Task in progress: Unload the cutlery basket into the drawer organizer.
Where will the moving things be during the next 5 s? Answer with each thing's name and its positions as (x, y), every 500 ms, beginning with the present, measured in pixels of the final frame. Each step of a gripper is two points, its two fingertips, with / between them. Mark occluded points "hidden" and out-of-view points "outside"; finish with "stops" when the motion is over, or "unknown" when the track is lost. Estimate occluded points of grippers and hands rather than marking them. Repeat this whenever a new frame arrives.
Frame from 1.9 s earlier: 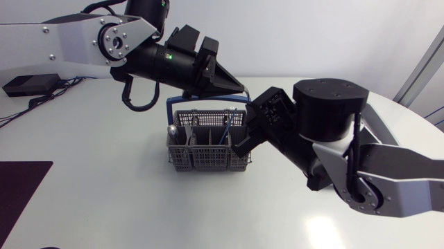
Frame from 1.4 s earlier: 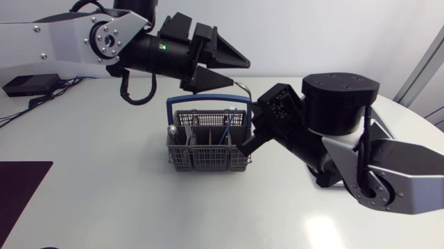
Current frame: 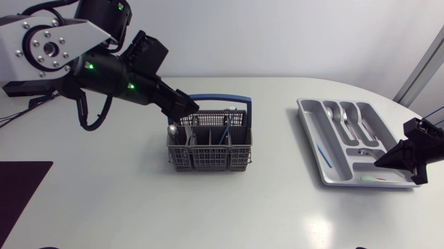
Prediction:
metal spoon: (379, 155) (381, 163) (382, 170) (376, 172) hidden hidden hidden hidden hidden hidden hidden
robot's left gripper: (175, 93)/(199, 110) (180, 99)/(204, 119) (183, 102)/(207, 124) (185, 105)/(208, 127) (198, 105)/(221, 129) (211, 110)/(231, 127) (221, 112)/(237, 123) (225, 113)/(238, 122) (227, 116)/(235, 121) (233, 117)/(234, 118) (230, 115)/(231, 116)
robot's right gripper: (373, 167)/(373, 167) (386, 173)/(386, 173) (380, 180)/(380, 179) (376, 177)/(373, 169) (374, 168)/(375, 150) (327, 173)/(332, 156) (310, 184)/(317, 167) (309, 186)/(316, 168) (308, 188)/(315, 170) (308, 191)/(315, 173) (305, 192)/(312, 174)

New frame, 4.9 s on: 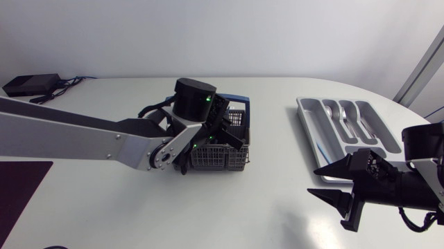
blue chopstick: hidden (221, 109) (220, 98) (221, 91) (226, 101) (226, 102) (226, 102) (223, 107) (275, 103) (322, 116) (329, 132)
robot's left gripper: (229, 116)/(230, 116) (230, 90)/(231, 91) (218, 75)/(218, 75) (227, 68)/(228, 68) (229, 74)/(229, 74) (229, 76)/(230, 75) (228, 76)/(228, 76) (215, 68)/(233, 59) (144, 30)/(166, 17) (143, 80)/(164, 96) (149, 97)/(168, 126)
robot's right gripper: (306, 192)/(313, 173) (299, 184)/(308, 166) (279, 149)/(290, 129) (231, 135)/(243, 122) (229, 119)/(238, 112) (225, 120)/(232, 114) (223, 123)/(225, 122) (221, 128)/(222, 127) (271, 124)/(272, 124) (327, 131)/(328, 131) (329, 149)/(330, 149)

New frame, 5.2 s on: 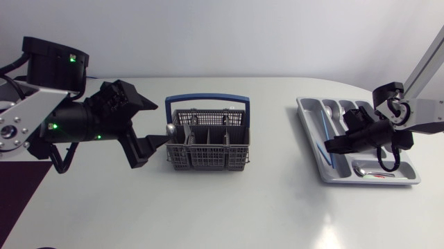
blue chopstick: (328, 138) (321, 149) stops
white plastic spoon: (187, 140) (187, 140) (187, 140) (187, 140) (187, 140) (186, 140) (185, 140) hidden hidden hidden (182, 122)
robot's left gripper: (157, 105)/(172, 139) (159, 105)/(170, 141) (170, 109)/(163, 145) (186, 108)/(170, 136) (194, 110)/(176, 134) (195, 111)/(176, 134) (194, 115)/(175, 136) (192, 115)/(172, 136) (187, 118)/(167, 139) (191, 115)/(170, 137) (183, 85)/(162, 114)
robot's right gripper: (327, 152)/(328, 152) (319, 150)/(337, 147) (311, 158)/(331, 152) (302, 151)/(322, 143) (297, 151)/(317, 142) (297, 149)/(317, 140) (296, 150)/(316, 141) (296, 150)/(316, 140) (296, 150)/(316, 140) (292, 152)/(312, 142) (287, 149)/(308, 137)

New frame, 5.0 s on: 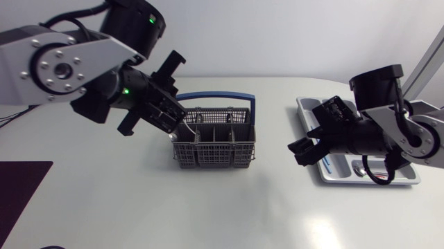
white plastic spoon: (182, 122) (186, 100) (245, 138) (261, 144) (265, 147) (265, 148) (266, 150) (266, 151) (270, 156) (316, 159) (361, 160)
robot's left gripper: (183, 85)/(162, 114) (173, 64)/(164, 107) (222, 129)/(222, 129) (244, 138)/(244, 138) (244, 142)/(245, 143) (245, 145)/(245, 146) (244, 146)/(245, 147) (246, 146)/(247, 147) (241, 118)/(260, 132) (195, 73)/(215, 86) (170, 93)/(190, 107)
robot's right gripper: (287, 149)/(308, 137) (290, 144)/(314, 123) (284, 163)/(307, 133) (266, 162)/(282, 136) (258, 158)/(263, 147) (259, 150)/(262, 144) (258, 151)/(262, 142) (258, 150)/(259, 147) (259, 155)/(260, 153) (305, 161)/(306, 159) (355, 165)/(355, 163)

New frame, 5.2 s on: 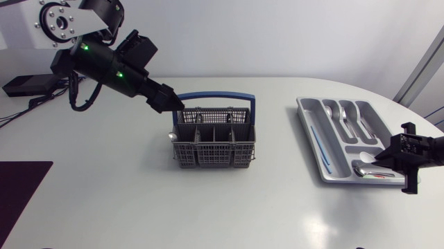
white plastic spoon: (379, 160) (382, 166) (378, 170) (377, 171) (377, 171) hidden hidden hidden hidden hidden hidden
small metal teaspoon: (179, 145) (179, 145) (179, 145) (179, 145) (179, 145) (179, 145) (180, 145) (182, 145) (184, 140) (179, 117) (187, 113)
robot's left gripper: (164, 96)/(184, 109) (161, 102)/(181, 113) (159, 108)/(180, 119) (156, 123)/(176, 130) (162, 135)/(177, 137) (167, 137)/(178, 137) (174, 137)/(180, 137) (179, 135)/(183, 135) (184, 136)/(185, 136) (182, 114)/(182, 114) (174, 102)/(174, 102)
robot's right gripper: (371, 166)/(371, 164) (378, 170)/(378, 168) (378, 172)/(377, 161) (367, 157)/(370, 139) (327, 161)/(332, 140) (311, 172)/(316, 150) (311, 174)/(316, 153) (311, 180)/(316, 159) (311, 179)/(316, 158) (312, 184)/(317, 163) (313, 177)/(319, 155)

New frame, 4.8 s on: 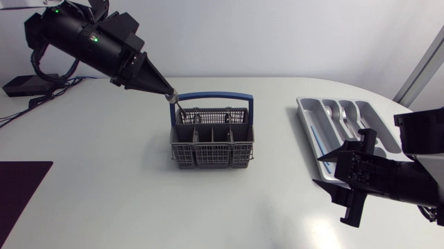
small metal teaspoon: (176, 103) (203, 129) (232, 163) (247, 177) (262, 190) (262, 190) (263, 190) (291, 179) (353, 158) (379, 161) (384, 167)
robot's left gripper: (171, 93)/(171, 93) (187, 118)/(187, 118) (217, 167)/(217, 167) (241, 194)/(241, 194) (246, 193)/(246, 193) (246, 193)/(246, 193) (249, 185)/(247, 189) (246, 103)/(252, 122) (189, 86)/(205, 104) (171, 94)/(188, 110) (171, 94)/(189, 111)
robot's right gripper: (313, 183)/(318, 161) (315, 172)/(321, 149) (304, 184)/(308, 158) (271, 191)/(274, 165) (260, 195)/(261, 179) (259, 194)/(259, 189) (258, 193)/(258, 193) (287, 180)/(287, 180) (352, 161)/(352, 161) (378, 165)/(378, 165) (386, 169)/(386, 169)

